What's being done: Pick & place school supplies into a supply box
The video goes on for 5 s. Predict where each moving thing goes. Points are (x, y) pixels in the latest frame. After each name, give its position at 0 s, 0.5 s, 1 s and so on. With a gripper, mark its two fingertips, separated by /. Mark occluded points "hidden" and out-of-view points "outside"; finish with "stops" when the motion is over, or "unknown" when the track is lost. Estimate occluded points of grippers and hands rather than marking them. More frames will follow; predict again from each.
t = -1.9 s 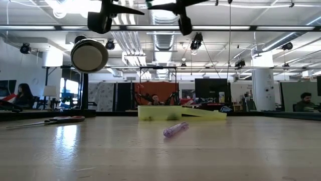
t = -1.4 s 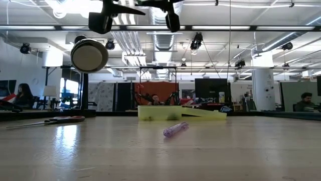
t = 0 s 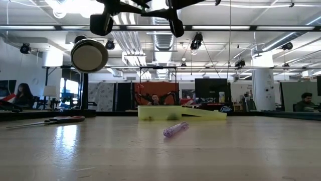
green pen: (142, 8) (139, 21) (138, 36) (146, 63) (149, 89) (147, 98) (145, 105) (144, 113) (143, 117) stops
robot's left gripper: (146, 9)/(147, 7) (145, 12)/(146, 10) (140, 36)/(141, 35) (149, 66)/(150, 65) (153, 94)/(154, 94) (144, 100)/(145, 100) (141, 111)/(143, 111) (141, 110)/(145, 110) (151, 77)/(155, 77) (154, 47)/(157, 46) (125, 50)/(127, 48)
robot's right gripper: (139, 8)/(142, 15) (146, 1)/(150, 13) (185, 12)/(190, 19) (213, 10)/(218, 14) (221, 17)/(225, 21) (225, 15)/(228, 19) (225, 15)/(229, 19) (226, 15)/(229, 18) (226, 16)/(229, 19) (226, 31)/(230, 36) (228, 23)/(231, 31)

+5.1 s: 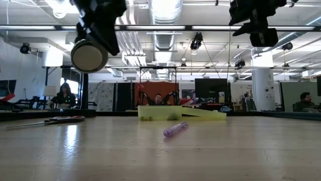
purple pen: (176, 129) (176, 129) (176, 129) (176, 129) (176, 129) (176, 129) (176, 129) (176, 129) (176, 129) (171, 128) (167, 128)
robot's left gripper: (116, 53)/(118, 52) (99, 55)/(101, 53) (107, 58)/(108, 55) (100, 63)/(101, 60) (91, 61)/(92, 57) (82, 61)/(83, 57) (82, 61)/(84, 57) (83, 61)/(84, 57) (81, 61)/(82, 56) (77, 59)/(78, 54) (75, 57)/(77, 52)
robot's right gripper: (230, 26)/(233, 34) (221, 22)/(224, 31) (222, 18)/(222, 27) outside/(201, 2) (185, 57)/(174, 57) (188, 109)/(173, 108) (183, 85)/(169, 86) (173, 88)/(165, 88) (183, 109)/(171, 109) (184, 114)/(172, 113) (191, 129)/(181, 127)

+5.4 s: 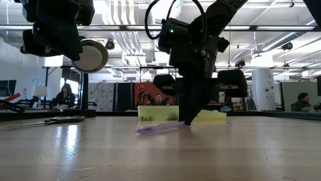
purple pen: (163, 127) (168, 127) (170, 127) stops
robot's left gripper: (76, 56)/(78, 51) (80, 57)/(82, 52) (80, 57)/(82, 52) (81, 56)/(83, 52) (81, 56)/(83, 52) (81, 56)/(83, 52) (82, 57)/(83, 52) (83, 57)/(85, 53) stops
robot's right gripper: (188, 128)/(186, 128) (188, 108)/(188, 108) (189, 99)/(187, 99) (188, 110)/(174, 107) (198, 129)/(191, 128) (200, 126)/(199, 126) (189, 111)/(189, 111) (187, 103)/(176, 103) (203, 129)/(189, 127) (207, 136)/(206, 136) (202, 132)/(202, 132)

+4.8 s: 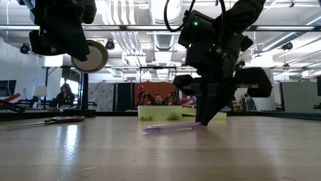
purple pen: (175, 127) (169, 127) (173, 129) (174, 129) (171, 127) (171, 125) (174, 122) (172, 108) (163, 89) (158, 78) (168, 95)
robot's left gripper: (84, 57)/(86, 53) (84, 57)/(86, 53) (84, 58)/(86, 54) (84, 58)/(86, 54) (85, 58)/(87, 53) (85, 57)/(87, 53) (85, 57)/(87, 53) (85, 57)/(87, 53) (84, 58)/(86, 54) (91, 58)/(93, 54) (94, 57)/(96, 54)
robot's right gripper: (206, 135)/(205, 135) (196, 127)/(196, 127) (211, 136)/(210, 136) (204, 135)/(204, 135) (204, 131)/(198, 132) (205, 133)/(202, 132) (204, 133)/(202, 133) (197, 113)/(196, 113) (169, 88)/(169, 89) (158, 76)/(159, 77) (175, 95)/(175, 96)

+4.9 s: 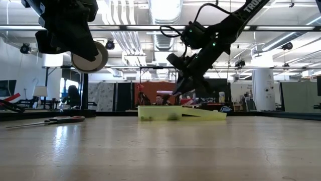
purple pen: (169, 93) (166, 102) (161, 108) hidden hidden hidden hidden hidden hidden hidden hidden
red-handled scissors: (50, 121) (50, 121) (50, 121) (50, 121) (50, 121) (50, 121) (50, 121) (50, 121) (50, 121) (51, 122) (56, 119)
robot's left gripper: (93, 57)/(95, 54) (97, 56)/(100, 53) (98, 56)/(100, 53) (98, 56)/(100, 53) (93, 60)/(95, 57) (50, 79)/(53, 79) (56, 85)/(60, 85) (62, 98)/(75, 97) (61, 108)/(74, 106) (60, 118)/(73, 117) (59, 123)/(64, 123)
robot's right gripper: (173, 95)/(174, 95) (174, 103)/(175, 103) (168, 108)/(169, 109) (162, 111)/(168, 113) (155, 84)/(160, 88) (170, 44)/(173, 47) (195, 48)/(197, 51) (220, 33)/(220, 37) (231, 28)/(231, 32) (232, 26)/(232, 30) (234, 27)/(234, 30)

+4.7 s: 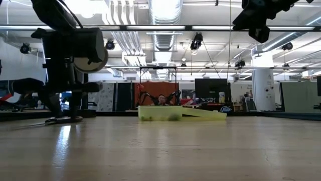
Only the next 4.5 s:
red-handled scissors: (51, 122) (60, 117) (85, 96) (122, 69) (142, 61) (149, 65) (157, 68) (162, 68) (155, 77) (157, 96)
robot's left gripper: (55, 125)/(66, 125) (64, 119)/(69, 119) (88, 98)/(93, 97) (125, 63)/(128, 61) (159, 58)/(162, 56) (163, 74)/(166, 73) (161, 71)/(164, 70) (169, 63)/(170, 63) (157, 75)/(154, 76) (154, 94)/(151, 95)
robot's right gripper: (233, 25)/(233, 29) (234, 27)/(234, 31) (233, 29)/(234, 32) (233, 30)/(234, 33) (236, 30)/(236, 33) (246, 29)/(246, 33) (252, 25)/(252, 29) (252, 25)/(251, 29) (251, 26)/(250, 29) (245, 21)/(245, 24)

